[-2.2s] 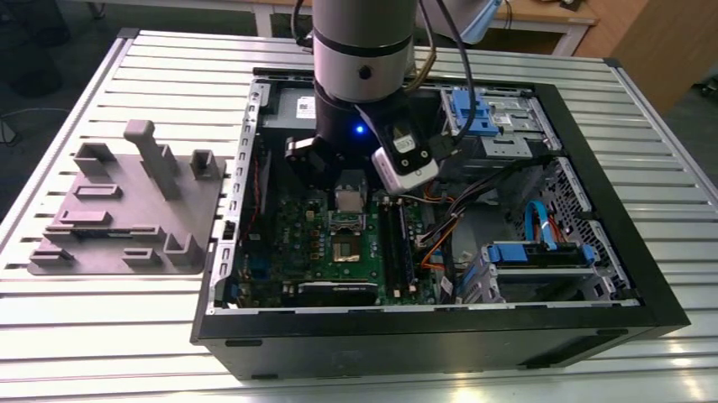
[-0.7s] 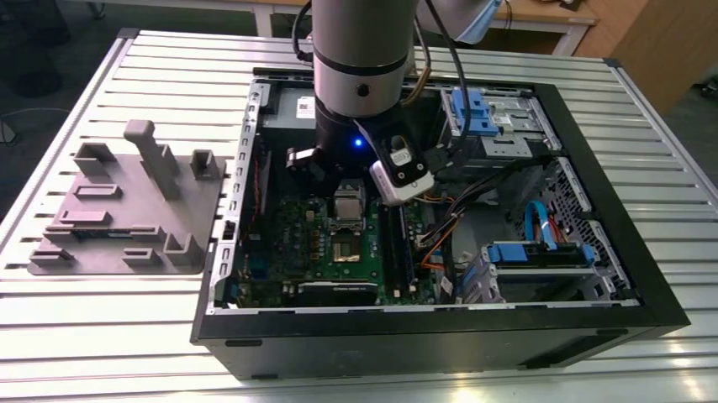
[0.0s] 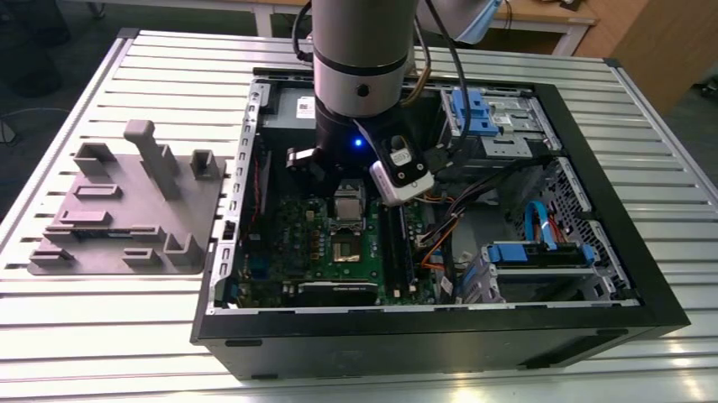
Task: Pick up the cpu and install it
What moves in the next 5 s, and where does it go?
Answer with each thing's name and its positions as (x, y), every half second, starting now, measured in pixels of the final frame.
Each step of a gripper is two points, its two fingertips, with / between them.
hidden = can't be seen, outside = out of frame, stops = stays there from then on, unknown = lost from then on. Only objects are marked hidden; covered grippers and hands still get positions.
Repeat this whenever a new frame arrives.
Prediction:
silver square CPU: (348, 208) (348, 212) (348, 216) (348, 220) (348, 224) (348, 229) (348, 233) (348, 238) (347, 240) stops
gripper: (368, 215)/(338, 216) (367, 217)/(338, 218) (367, 222)/(338, 223) (367, 227)/(338, 227) (367, 230)/(338, 231) (366, 234)/(338, 235) (366, 239)/(338, 240) (366, 243)/(338, 244) (365, 247)/(338, 247) stops

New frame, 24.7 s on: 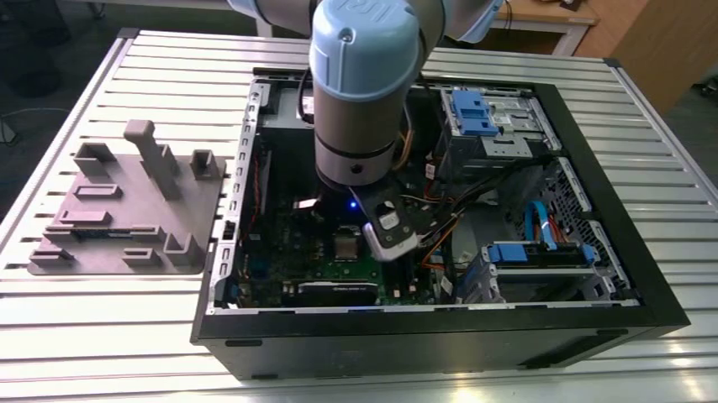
gripper: (367, 251)/(336, 252) (363, 249)/(341, 250) (356, 247)/(348, 247) (352, 246)/(352, 246) (352, 246)/(352, 246) (352, 246)/(352, 246) (352, 246)/(352, 246) (352, 241)/(352, 241) (353, 234)/(352, 234) stops

